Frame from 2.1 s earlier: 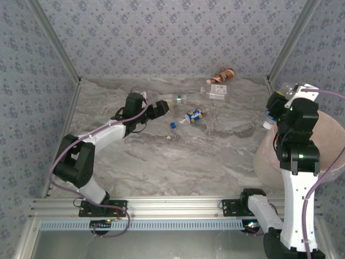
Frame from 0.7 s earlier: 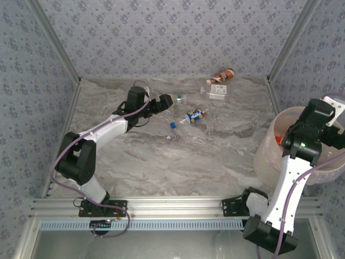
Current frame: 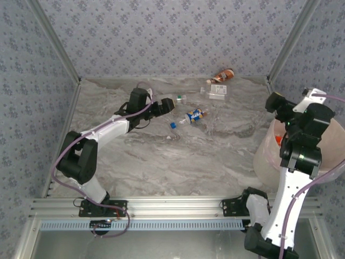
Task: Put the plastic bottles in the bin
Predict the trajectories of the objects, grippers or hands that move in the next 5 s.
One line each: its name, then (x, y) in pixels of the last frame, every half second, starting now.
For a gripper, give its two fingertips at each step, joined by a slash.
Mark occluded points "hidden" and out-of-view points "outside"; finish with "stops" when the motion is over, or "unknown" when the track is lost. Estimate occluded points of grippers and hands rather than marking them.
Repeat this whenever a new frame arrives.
Pepsi bottle with blue cap: (192, 116) (192, 116) (192, 116) (192, 116) (184, 116) (181, 106) (179, 94) (190, 91) (205, 91) (240, 98) (301, 116)
robot's left gripper: (160, 110)/(173, 105) (168, 112)/(183, 113) (175, 114)/(190, 121) (178, 119)/(188, 125) (171, 124)/(180, 129) (168, 112)/(176, 113) (175, 104)/(179, 105) (179, 105)/(183, 105) (182, 106)/(188, 107) (177, 101)/(185, 104) (177, 104)/(186, 105)
robot's right gripper: (277, 94)/(301, 105) (236, 88)/(256, 92) (236, 89)/(255, 94) (229, 93)/(248, 98) (214, 95)/(231, 100) (199, 92)/(215, 98) (185, 84)/(198, 88) (180, 80)/(190, 83) (186, 82)/(193, 83) (239, 79)/(250, 81) (313, 93)/(327, 100)

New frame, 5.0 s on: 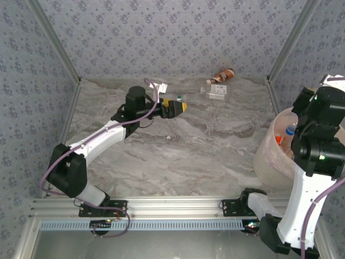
Pepsi bottle with blue cap: (301, 114) (297, 133) (293, 138) (289, 139) hidden (291, 137) stops
clear bottle with green label: (171, 100) (171, 100) (171, 100) (171, 100) (171, 100) (171, 100) (171, 100) (171, 100) (174, 102) (175, 108) (178, 112)
robot's left gripper: (177, 104)/(186, 105) (179, 104)/(188, 104) (179, 104)/(189, 103) (179, 104)/(188, 103) (170, 105)/(182, 103) (158, 96)/(173, 99) (152, 95)/(164, 103) (156, 91)/(166, 102) (165, 97)/(170, 107) (163, 108)/(168, 116) (165, 114)/(171, 120)
robot's right gripper: (310, 91)/(325, 98) (304, 121)/(323, 129) (297, 119)/(325, 131) (284, 107)/(310, 118) (244, 91)/(269, 96) (214, 92)/(234, 93) (211, 93)/(232, 93) (213, 98)/(234, 98) (216, 97)/(237, 98) (214, 97)/(235, 98) (208, 101)/(227, 104)

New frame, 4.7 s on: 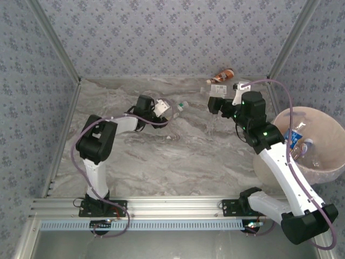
clear bottle with green label: (175, 112) (181, 113) (188, 114) (195, 114) (210, 110) (241, 101) (274, 104) (293, 125) (298, 140) (298, 147) (298, 151)
robot's left gripper: (162, 113)/(168, 120) (171, 119)/(178, 126) (182, 117)/(189, 125) (183, 117)/(190, 125) (182, 113)/(193, 126) (168, 105)/(184, 114) (164, 104)/(181, 111) (165, 102)/(182, 109) (166, 100)/(183, 106) (165, 101)/(182, 106) (159, 103)/(176, 106)
robot's right gripper: (212, 98)/(233, 99) (203, 102)/(219, 108) (197, 96)/(206, 104) (201, 98)/(205, 103) (211, 95)/(217, 99) (245, 83)/(254, 85) (277, 84)/(290, 86) (304, 99)/(318, 103) (324, 125)/(337, 130) (316, 117)/outside (268, 92)/(296, 98)

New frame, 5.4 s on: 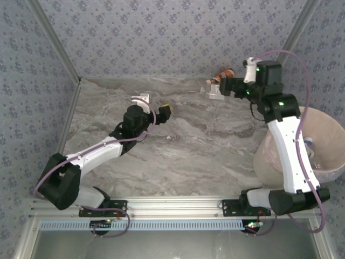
square clear bottle with white label: (215, 92) (215, 92) (215, 92) (211, 93) (200, 103) (199, 105) (200, 98) (201, 89) (213, 80) (267, 80) (313, 114)
robot's left gripper: (150, 104)/(167, 105) (143, 108)/(160, 107) (138, 109)/(155, 106) (137, 111)/(154, 107) (137, 114)/(154, 110) (136, 115)/(152, 110) (136, 115)/(152, 110) (136, 115)/(152, 110) (136, 115)/(152, 110) (139, 116)/(154, 111) (147, 109)/(161, 104)
robot's right gripper: (224, 83)/(247, 83) (191, 86)/(210, 86) (204, 79)/(220, 80) (202, 92)/(217, 94) (182, 107)/(197, 109) (191, 103)/(208, 101) (194, 110)/(210, 105) (194, 112)/(206, 108) (202, 90)/(217, 86) (259, 90)/(279, 92) (302, 126)/(323, 137)

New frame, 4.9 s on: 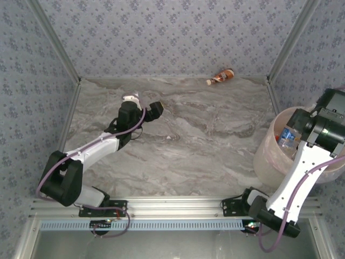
square clear bottle with white label: (313, 114) hidden hidden hidden hidden (321, 149) stops
brown coffee bottle: (222, 77) (222, 77) (222, 77) (222, 77) (222, 77) (222, 77) (222, 77) (222, 77) (221, 76) (217, 75) (210, 74)
robot's left gripper: (146, 109)/(160, 104) (149, 110)/(162, 104) (151, 112)/(164, 106) (151, 111)/(164, 105) (146, 110)/(159, 104) (143, 111)/(157, 104) (138, 114)/(152, 106) (137, 118)/(150, 110) (139, 115)/(152, 107) (156, 95)/(167, 88) (159, 93)/(170, 87)
robot's right gripper: (299, 121)/(320, 132) (305, 127)/(331, 144) (303, 121)/(328, 138) (286, 110)/(310, 124) (251, 91)/(274, 97) (209, 76)/(228, 79) (206, 75)/(222, 80) (207, 75)/(221, 80) (212, 75)/(224, 79) (208, 69)/(217, 77) (210, 68)/(219, 76)

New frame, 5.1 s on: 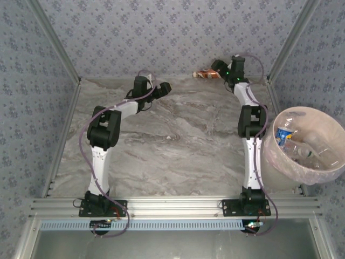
brown coffee bottle: (209, 74) (204, 74) (187, 76) (163, 80) (161, 82) (161, 82) (162, 83) (165, 85) (166, 84) (163, 88) (160, 97)
robot's left gripper: (159, 93)/(170, 87) (159, 93)/(170, 88) (157, 95)/(168, 88) (147, 92)/(159, 84) (149, 92)/(160, 83) (145, 92)/(157, 82) (145, 91)/(156, 83) (156, 89)/(169, 87) (159, 91)/(168, 92) (159, 95)/(167, 95) (154, 109)/(162, 108)
robot's right gripper: (214, 64)/(223, 72) (211, 68)/(220, 75) (189, 72)/(196, 76) (168, 80)/(175, 81) (170, 74)/(179, 77) (159, 78)/(167, 81) (156, 89)/(161, 91) (172, 82)/(178, 85) (181, 84)/(191, 87) (184, 87)/(196, 90) (187, 95)/(202, 100)

